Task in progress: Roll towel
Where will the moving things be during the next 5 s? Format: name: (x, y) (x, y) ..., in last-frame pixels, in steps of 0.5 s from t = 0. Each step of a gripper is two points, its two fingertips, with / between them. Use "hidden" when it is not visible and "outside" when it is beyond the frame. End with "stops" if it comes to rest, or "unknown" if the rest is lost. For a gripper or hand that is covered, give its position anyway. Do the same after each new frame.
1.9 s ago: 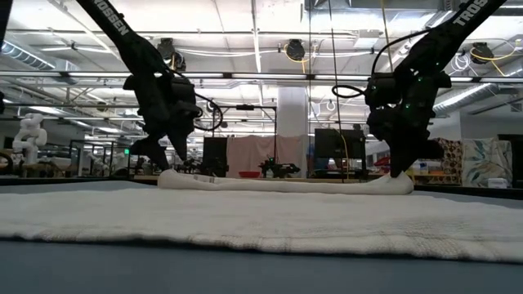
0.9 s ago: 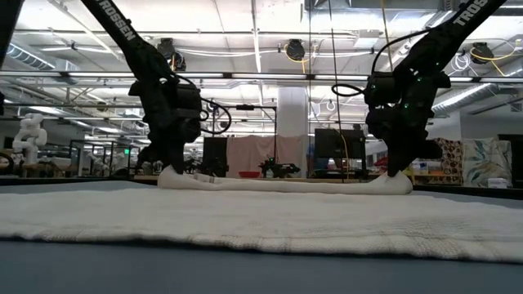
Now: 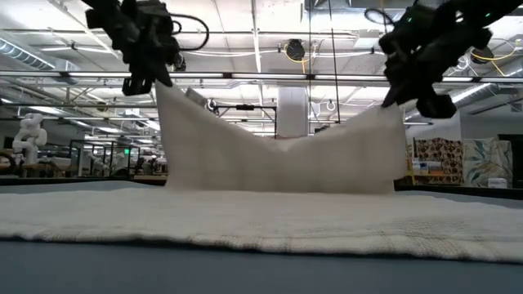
cream plaid towel: (275, 196) (278, 175) (280, 161) (282, 147) (282, 142) (281, 141) (280, 139) (276, 154) (273, 166) (272, 168) (272, 171)
robot's left gripper: (169, 86)/(169, 85) (152, 48)/(152, 47) (130, 42)/(130, 40) (111, 25)/(111, 24) (88, 9)/(88, 7) (82, 13)/(81, 11) (48, 22)/(47, 20) (38, 55)/(37, 53) (29, 87)/(28, 85) (16, 94)/(15, 92) outside
robot's right gripper: (383, 107)/(383, 107) (416, 74)/(417, 74) (440, 61)/(440, 61) (477, 44)/(477, 44) (516, 28)/(516, 28) outside outside outside outside outside outside

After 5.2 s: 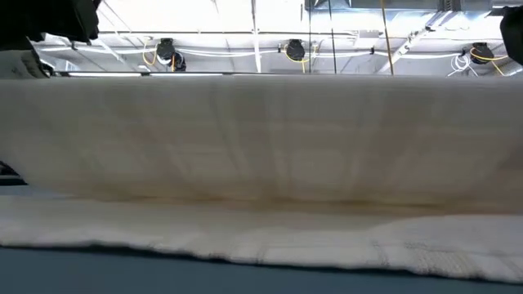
cream plaid towel: (271, 171) (269, 160) (268, 165) (268, 180) (268, 196) (269, 220) (270, 232) stops
robot's left gripper: outside outside outside outside outside outside outside outside outside outside (57, 134)/(31, 104)

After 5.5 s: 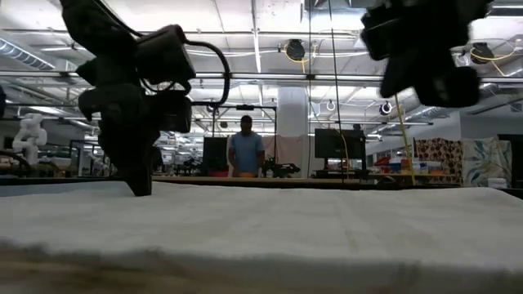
cream plaid towel: (266, 234) (283, 228) (300, 221) (304, 221) (299, 225) (295, 229) (283, 226) (269, 221) (257, 217) stops
robot's left gripper: (146, 206)/(144, 203) (198, 188)/(199, 187) (195, 133)/(196, 130) (121, 198)/(119, 196) (145, 205)/(144, 204) (180, 161)/(180, 159) (140, 167)/(141, 165) (139, 204)/(139, 204) (183, 179)/(184, 179) (154, 130)/(150, 123) (145, 78)/(120, 60)
robot's right gripper: (383, 94)/(383, 94) (347, 135)/(347, 135) (378, 172)/(378, 172) (416, 193)/(416, 193) (456, 211)/(456, 211) (426, 180)/(426, 180) (398, 167)/(398, 167) (443, 198)/(443, 198) (437, 203)/(437, 203) (381, 146)/(381, 146) (276, 14)/(276, 14)

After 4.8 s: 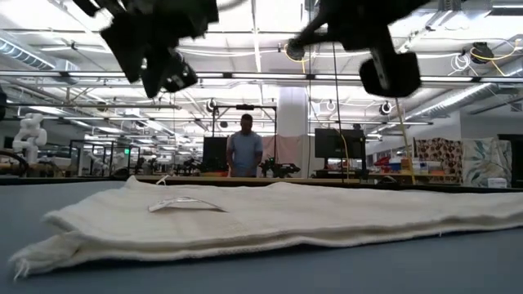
cream plaid towel: (257, 217) (257, 217) (257, 217) (257, 217) (257, 217) (257, 217) (258, 217) (260, 218) (258, 222) (250, 204) (239, 173)
robot's left gripper: (151, 96)/(134, 81) (113, 51)/(78, 25) (72, 33)/outside (55, 21)/outside (22, 59)/outside (36, 50)/outside (39, 50)/outside (55, 55)/(6, 28) (78, 57)/(39, 31) outside outside
robot's right gripper: (292, 45)/(292, 45) outside outside outside (18, 91)/(116, 136) (33, 130)/(119, 164) (45, 214)/(121, 216) (89, 240)/(136, 230) (79, 255)/(83, 254) (29, 57)/(32, 60) outside

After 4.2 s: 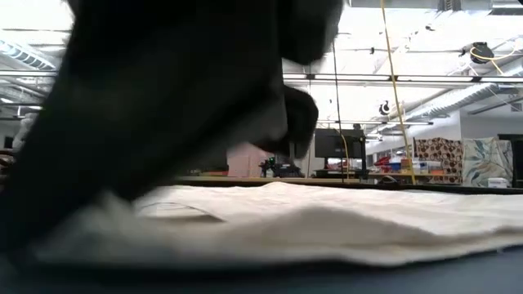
cream plaid towel: (257, 223) (246, 191) (234, 160) (225, 135) (225, 135) (212, 159) (200, 176) (202, 175) (216, 172) (246, 167) (289, 166)
robot's left gripper: (87, 10)/outside outside outside (26, 23)/outside outside outside outside (43, 58)/(41, 56) (46, 60)/(44, 59) (39, 67)/outside (103, 83)/(65, 57)
robot's right gripper: (49, 202)/(52, 202) outside outside outside outside outside outside/(102, 38) outside/(120, 62) (77, 21)/(110, 48) (88, 25)/(91, 27) (254, 24)/(255, 26)

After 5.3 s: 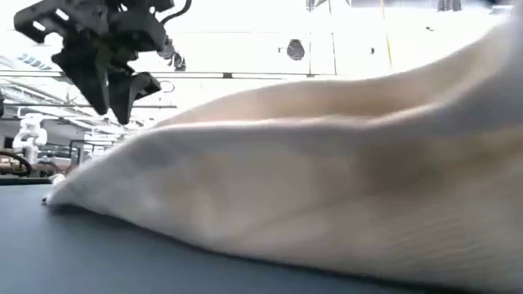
cream plaid towel: (347, 176) (358, 152) (360, 147) (363, 149) (364, 151) (335, 151) (335, 180) (335, 190) (335, 200) (337, 201) (339, 202)
robot's left gripper: (124, 123)/(102, 113) (82, 139)/(45, 130) (87, 149)/(23, 145) (66, 189)/(6, 193) (39, 204)/(25, 205) outside (2, 141)/(1, 140) (101, 136)/(96, 132) (143, 156)/(105, 130) (77, 123)/(39, 99) outside

